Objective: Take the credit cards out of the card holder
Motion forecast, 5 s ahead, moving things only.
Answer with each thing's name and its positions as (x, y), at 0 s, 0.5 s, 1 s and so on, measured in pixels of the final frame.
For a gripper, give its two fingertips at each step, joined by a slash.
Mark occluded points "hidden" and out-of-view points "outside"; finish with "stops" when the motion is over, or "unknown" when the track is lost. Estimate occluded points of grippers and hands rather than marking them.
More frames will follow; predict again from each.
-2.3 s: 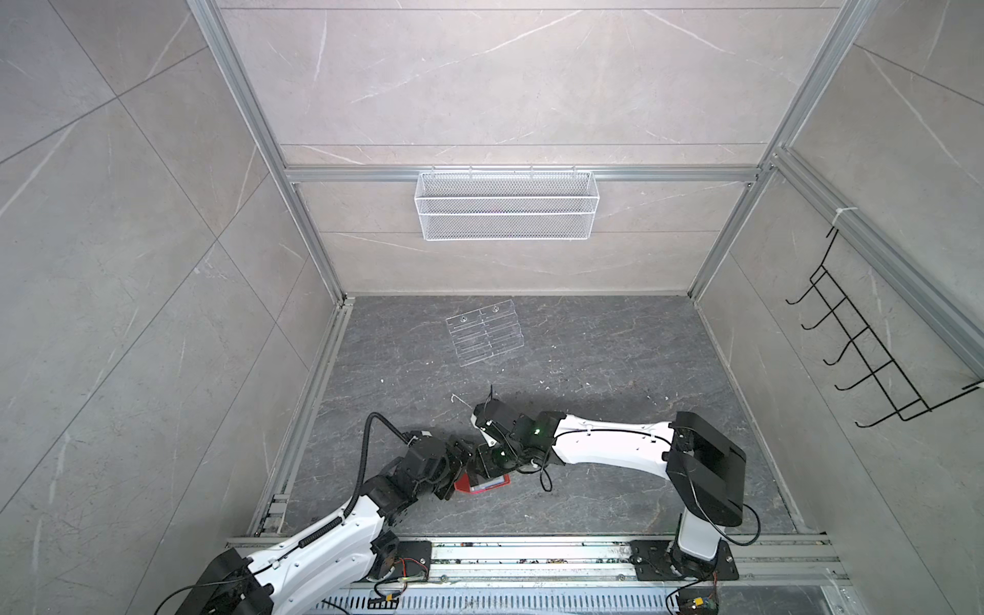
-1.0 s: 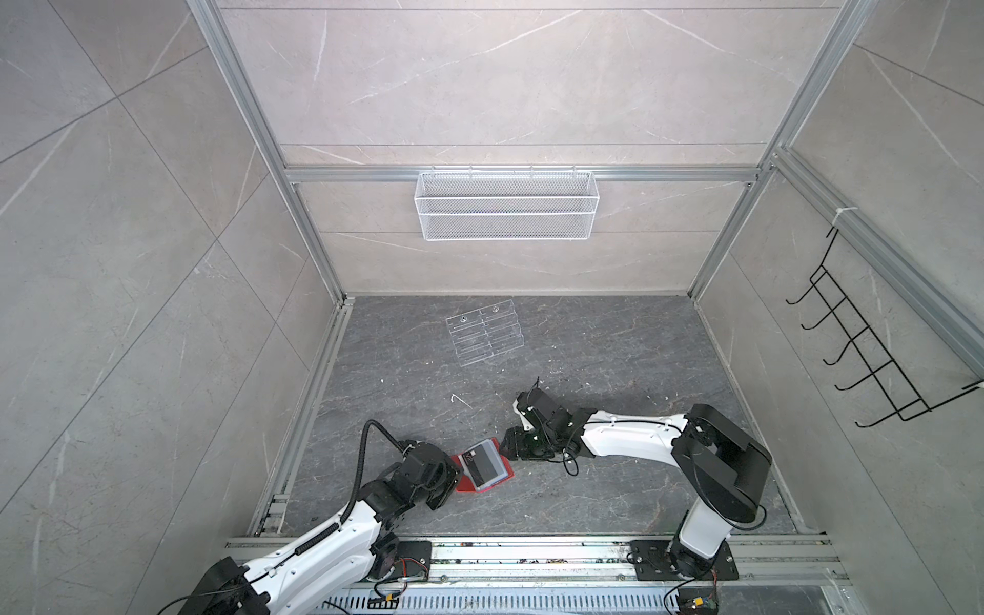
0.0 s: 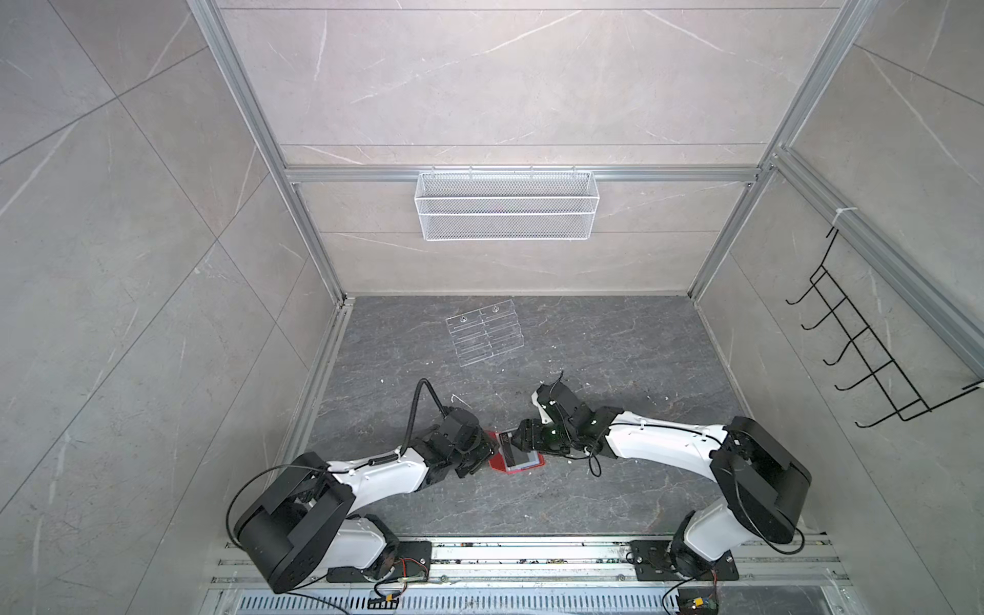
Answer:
robot's left gripper: (488, 454)/(499, 445) (483, 459)/(484, 458) (483, 462)/(483, 462) (483, 462)/(483, 461) (483, 462)/(484, 461) (487, 458)/(488, 458) (487, 458)/(488, 458) (479, 464)/(484, 461) (468, 469)/(480, 457) (476, 463)/(483, 455) (483, 456)/(485, 454)
robot's right gripper: (512, 441)/(534, 444) (513, 442)/(535, 445) (513, 444)/(536, 446) (515, 445)/(538, 446) (507, 446)/(530, 447) (488, 450)/(509, 451) (489, 434)/(508, 437) (506, 443)/(514, 443) (510, 448)/(516, 449) stops

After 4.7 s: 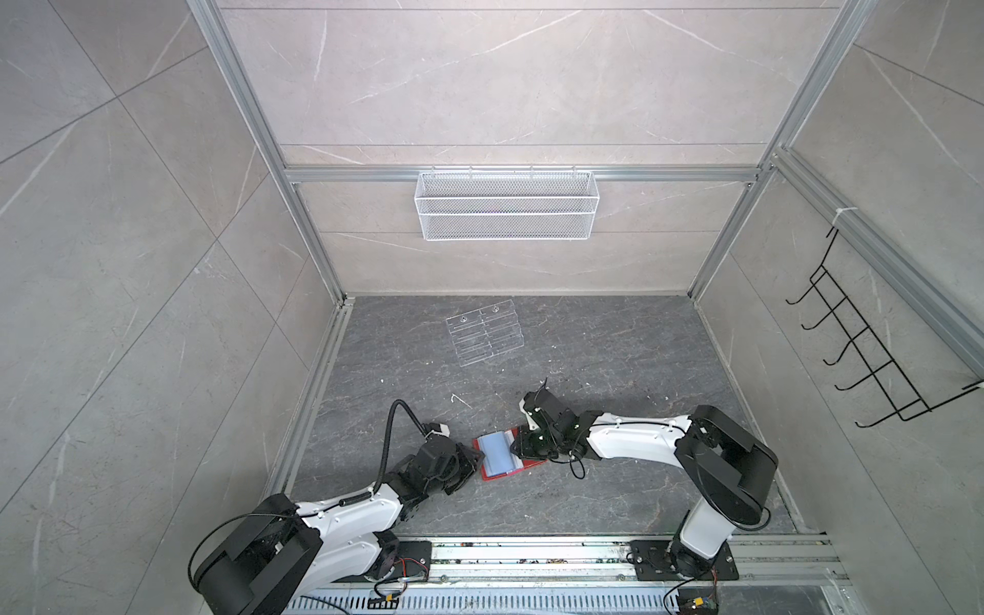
robot's right gripper: (511, 449)/(516, 450) (511, 450)/(517, 451) (502, 441)/(525, 441) (487, 448)/(522, 442) (486, 452)/(520, 445) (491, 452)/(523, 446) (525, 427)/(561, 424) (487, 450)/(521, 442) (486, 450)/(518, 442) (489, 450)/(519, 443) (518, 439)/(546, 435)

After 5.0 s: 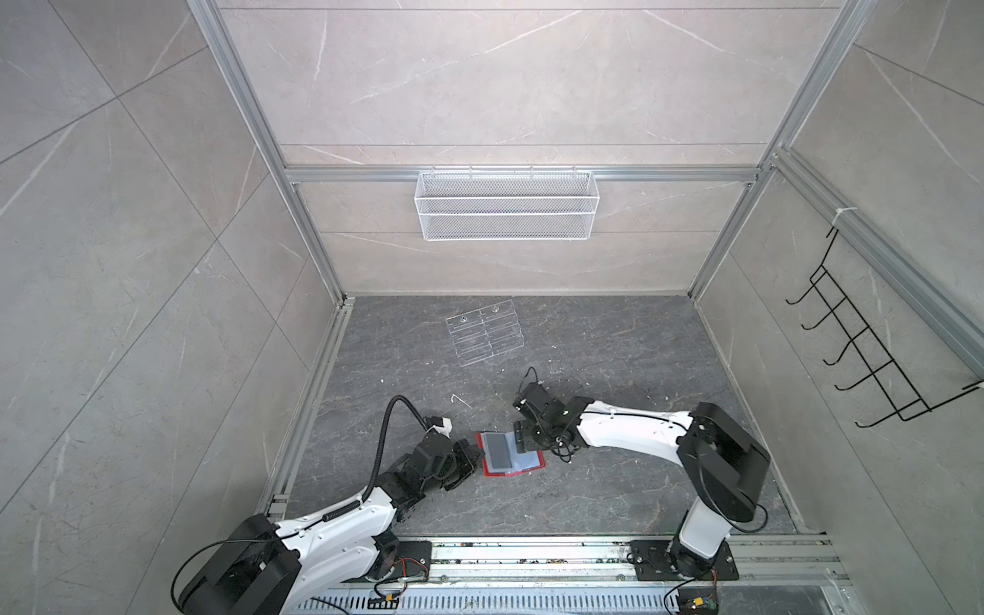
robot's right gripper: (518, 439)/(546, 435) (502, 436)/(534, 430) (487, 447)/(518, 440) stops

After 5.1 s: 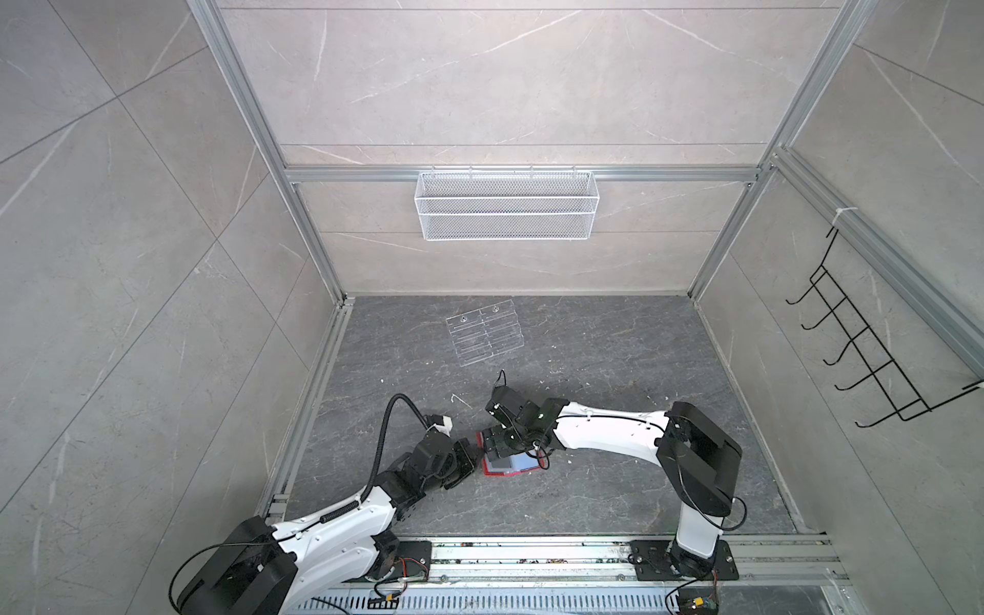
black credit card: (497, 452) (497, 452) (500, 450) (517, 449) (518, 450) (518, 450) (518, 450) (515, 450) (514, 449) (504, 452) (493, 438)
robot's left gripper: (483, 453)/(483, 452) (482, 453)/(483, 453) (483, 453)/(483, 452) (481, 456)/(481, 455) (460, 439)/(480, 427) (498, 451)/(504, 446) (502, 457)/(509, 451) (507, 454)/(510, 451) (507, 451)/(507, 450) (499, 454)/(499, 454) (485, 441)/(485, 441)
robot's right gripper: (485, 448)/(515, 439) (487, 447)/(515, 438) (491, 445)/(517, 437) (519, 435)/(546, 428) (524, 427)/(535, 425) (528, 438)/(529, 438) (527, 441)/(529, 441) (523, 442)/(525, 442) (523, 443)/(524, 442) (521, 443)/(522, 443) (511, 436)/(530, 436)

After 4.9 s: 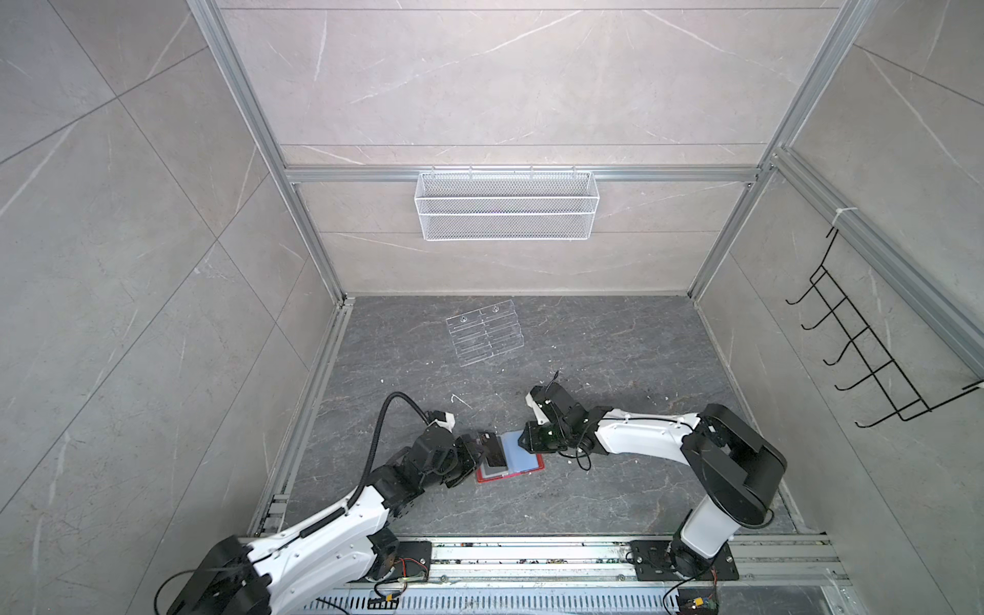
black credit card: (492, 449) (498, 392) (510, 377) (523, 361) (524, 367) (538, 346) (542, 339) (543, 350) (545, 355) stops
robot's left gripper: (486, 450)/(487, 449) (493, 395)/(493, 395) (514, 366)/(514, 366) (517, 365)/(517, 365) (512, 378)/(520, 368) (452, 352)/(484, 344) (439, 318)/(462, 319) (450, 305)/(460, 309) (458, 310)/(465, 315) (461, 314)/(464, 317) (473, 327)/(473, 328)
robot's right gripper: (518, 442)/(526, 442) (529, 356)/(550, 363) (529, 360)/(538, 368) (529, 356)/(530, 359) (531, 363)/(532, 363) (544, 337)/(545, 336) (546, 339)/(547, 337) (543, 351)/(544, 350) (547, 354)/(548, 352) stops

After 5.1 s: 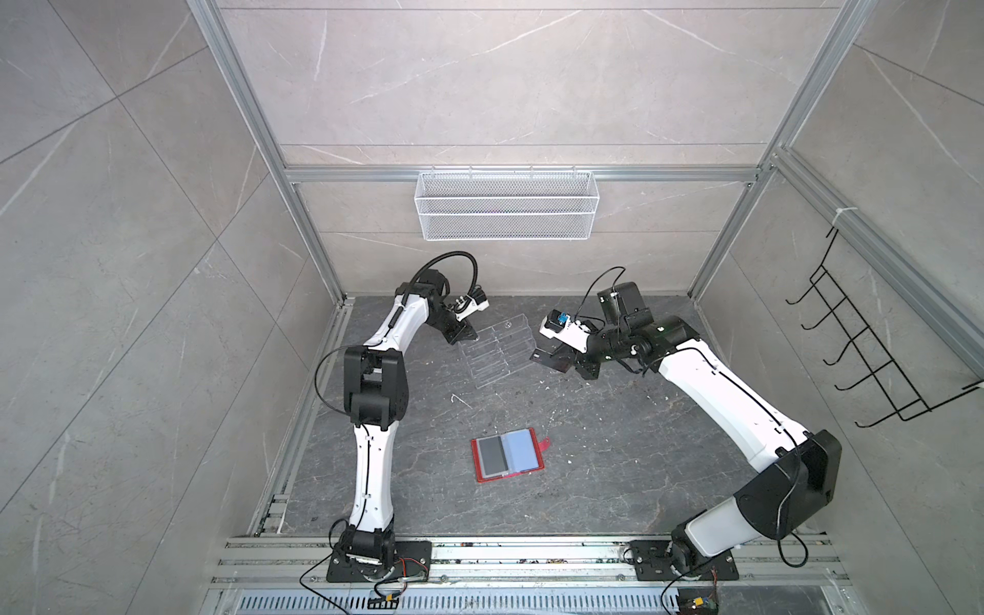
clear acrylic card rack: (500, 351) (527, 376) (533, 385) stops
robot's left gripper: (478, 336)/(478, 337) (510, 357)/(510, 358) (514, 360)/(514, 362) (514, 341)/(518, 367) (467, 278)/(498, 308) (438, 332)/(475, 349) (437, 333)/(474, 350) (437, 333)/(474, 350) (437, 333)/(475, 350) (438, 339)/(475, 356) (441, 344)/(476, 361)

